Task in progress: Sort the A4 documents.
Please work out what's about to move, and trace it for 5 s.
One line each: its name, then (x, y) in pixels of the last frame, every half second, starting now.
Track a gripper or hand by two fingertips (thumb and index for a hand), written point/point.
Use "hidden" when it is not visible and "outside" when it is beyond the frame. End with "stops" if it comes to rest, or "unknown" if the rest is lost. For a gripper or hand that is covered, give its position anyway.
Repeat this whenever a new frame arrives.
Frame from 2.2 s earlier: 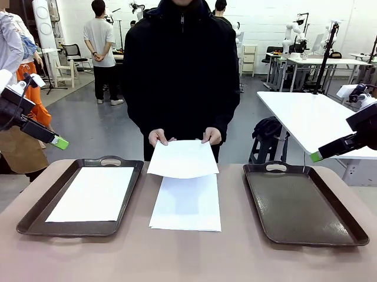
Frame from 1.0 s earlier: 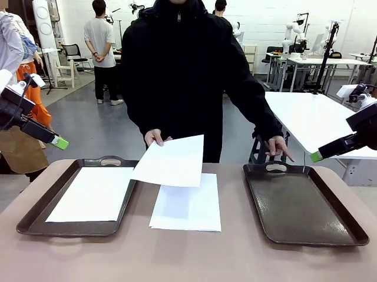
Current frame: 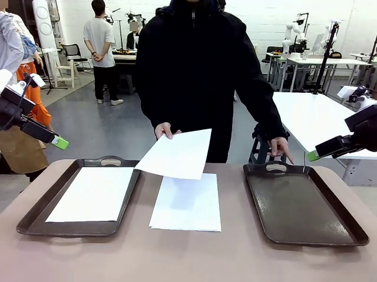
robot's right gripper: (332, 155)/(310, 157) (308, 162)/(288, 155) (275, 171)/(260, 155) (248, 173)/(239, 152) (226, 170)/(220, 149) (215, 167)/(210, 147) (211, 162)/(206, 142) (207, 160)/(203, 140) (203, 161)/(200, 141) (203, 161)/(199, 141) (200, 158)/(198, 146)

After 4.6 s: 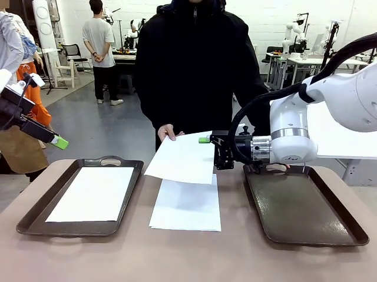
white A4 sheet: (183, 158) (182, 157) (180, 155) (179, 155) (183, 161) (192, 169) (193, 169) (193, 169) (208, 168) (259, 166) (272, 177)
hand on the left: (175, 140)/(169, 143) (174, 140)/(168, 143) (173, 139)/(167, 142) (171, 139)/(165, 142) (162, 144)/(157, 149) (147, 158)/(143, 161) (151, 159)/(148, 161) stops
robot's right gripper: (202, 161)/(199, 141) (199, 157)/(197, 147) (198, 153)/(198, 153) (198, 153)/(197, 153) (198, 154)/(197, 153) (198, 153)/(198, 153) (198, 153)/(198, 153) (198, 153)/(198, 153) (211, 152)/(211, 152) (263, 152)/(263, 152) (272, 159)/(272, 159)

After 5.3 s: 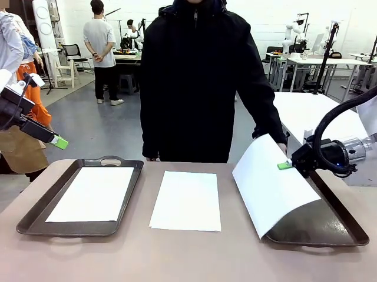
white A4 sheet: (273, 184) (277, 202) (288, 202) (293, 204) (296, 202) (293, 202) (294, 203) stops
hand on the right: (273, 158)/(290, 170) (273, 159)/(291, 170) (274, 159)/(292, 170) (271, 159)/(290, 169) (270, 159)/(287, 169) (270, 159)/(287, 169) (270, 159)/(288, 169) (271, 158)/(289, 168) (246, 142)/(255, 147) (230, 150)/(233, 153) (226, 157)/(227, 159)
robot's right gripper: (278, 168)/(278, 168) (289, 190)/(289, 190) (302, 190)/(302, 190) (306, 196)/(306, 196) (311, 197)/(311, 197) (307, 197)/(306, 196) (315, 203)/(307, 199) (323, 200)/(307, 193) (335, 197)/(312, 191) stops

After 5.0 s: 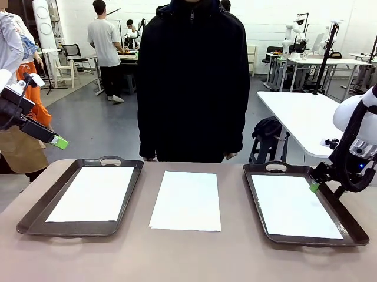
hand on the left: (151, 160)/(148, 163) (152, 159)/(148, 161) (153, 158)/(150, 161) (154, 159)/(151, 161) (155, 159)/(151, 161) (157, 156)/(155, 159) (161, 149)/(161, 154) (165, 143)/(167, 148) (171, 157)/(164, 163) (175, 172)/(161, 179) (174, 173)/(163, 178)
hand on the right: (226, 157)/(227, 159) (225, 157)/(227, 159) (225, 157)/(227, 159) (227, 157)/(229, 160) (228, 158)/(230, 161) (226, 156)/(229, 159) (222, 151)/(226, 155) (218, 147)/(223, 151) (211, 155)/(216, 163) (206, 164)/(209, 176) (206, 164)/(208, 175)
robot's right gripper: (335, 197)/(312, 191) (335, 197)/(312, 191) (311, 139)/(293, 143) (300, 123)/(292, 124) (314, 126)/(309, 129) (314, 135)/(310, 140) stops

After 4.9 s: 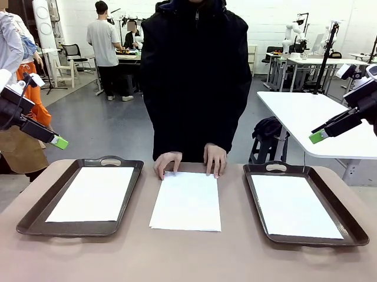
white A4 sheet: (187, 201) (187, 200) (186, 198) (171, 169) (174, 153) (173, 149) (180, 148) (187, 147) (193, 146) (188, 148) (184, 150)
hand on the left: (175, 173)/(163, 179) (173, 174)/(165, 173) (168, 173)/(162, 172) (153, 152)/(147, 153) (158, 145)/(150, 147) (160, 140)/(153, 143) (164, 139)/(157, 142) (169, 137)/(162, 140) (174, 136)/(166, 139) (167, 138)/(160, 141) (160, 140)/(154, 143)
hand on the right: (206, 164)/(208, 175) (206, 164)/(208, 175) (206, 164)/(211, 175) (208, 147)/(212, 162) (199, 140)/(200, 145) (199, 140)/(201, 144) (204, 139)/(207, 143) (209, 139)/(213, 142) (213, 138)/(220, 141) (220, 139)/(219, 144) (227, 140)/(218, 146)

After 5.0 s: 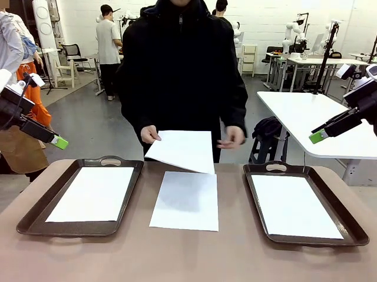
white A4 sheet: (184, 150) (177, 155) (176, 156) (177, 153) (178, 149) (178, 148) (178, 147) (179, 147) (181, 148) stops
hand on the right: (227, 140)/(218, 146) (274, 155)/(294, 163) (273, 155)/(293, 163) (275, 155)/(294, 163) (277, 155)/(296, 164) stops
robot's right gripper: (314, 135)/(311, 140) (314, 135)/(311, 140) (314, 135)/(311, 140) (312, 135)/(309, 139) (273, 143)/(270, 140) (248, 152)/(244, 140) (229, 160)/(226, 142) (212, 159)/(212, 139) (205, 163)/(204, 142) (202, 160)/(202, 139) (198, 154)/(199, 140)

